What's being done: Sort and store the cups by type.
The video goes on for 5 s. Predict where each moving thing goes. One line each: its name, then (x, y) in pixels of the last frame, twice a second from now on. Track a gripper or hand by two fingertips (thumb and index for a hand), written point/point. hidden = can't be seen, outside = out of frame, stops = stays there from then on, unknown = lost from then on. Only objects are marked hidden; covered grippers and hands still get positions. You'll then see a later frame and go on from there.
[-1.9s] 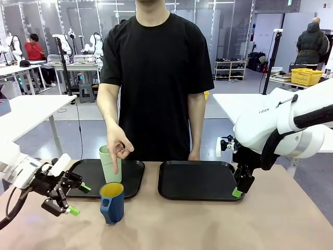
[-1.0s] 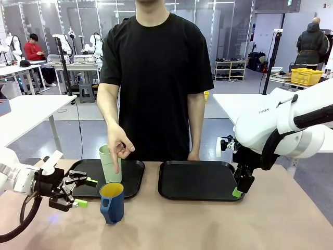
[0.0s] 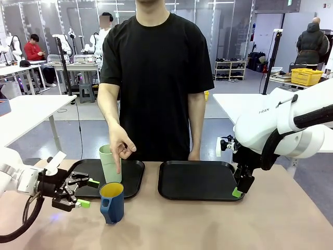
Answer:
blue mug with yellow interior: (112, 203) (112, 203) (112, 203) (112, 203) (112, 202) (113, 202) (114, 202) (115, 199) (117, 195) (121, 190) (139, 185)
hand on the left: (135, 150)/(119, 172) (136, 150)/(120, 172) (137, 150)/(121, 172) (137, 150)/(121, 173) (137, 151)/(121, 174) (136, 151)/(120, 174) (136, 151)/(120, 174) (131, 153)/(118, 172) (124, 156)/(116, 169) (117, 158)/(114, 167) (117, 159)/(114, 169)
robot's left gripper: (90, 205)/(99, 186) (100, 206)/(107, 188) (103, 208)/(110, 189) (107, 211)/(114, 193) (112, 213)/(120, 195) (117, 213)/(125, 196) (120, 211)/(126, 198) (124, 202)/(130, 189) (125, 198)/(131, 184) (126, 199)/(132, 185) (148, 190)/(149, 177)

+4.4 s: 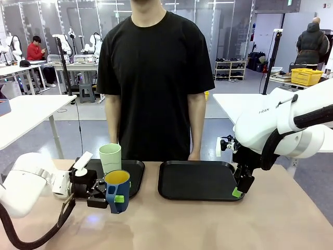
blue mug with yellow interior: (118, 191) (134, 187) (161, 173) (180, 178) (182, 176) (183, 176) (188, 177) (191, 179) (191, 179) (189, 178) (188, 178)
robot's left gripper: (125, 199)/(131, 186) (142, 195)/(144, 182) (172, 178)/(170, 166) (191, 183)/(188, 171) (194, 181)/(189, 170) (194, 180)/(190, 169) (199, 177)/(194, 167) (202, 181)/(196, 170) (202, 182)/(195, 172) (199, 181)/(193, 171) (197, 184)/(189, 171)

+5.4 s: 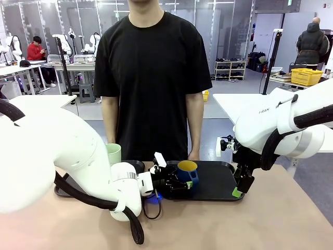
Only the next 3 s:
robot's left gripper: (196, 183)/(188, 170) (194, 182)/(186, 169) (191, 184)/(183, 171) (183, 181)/(175, 169) (173, 192)/(164, 177) (171, 206)/(162, 189) (171, 206)/(162, 190)

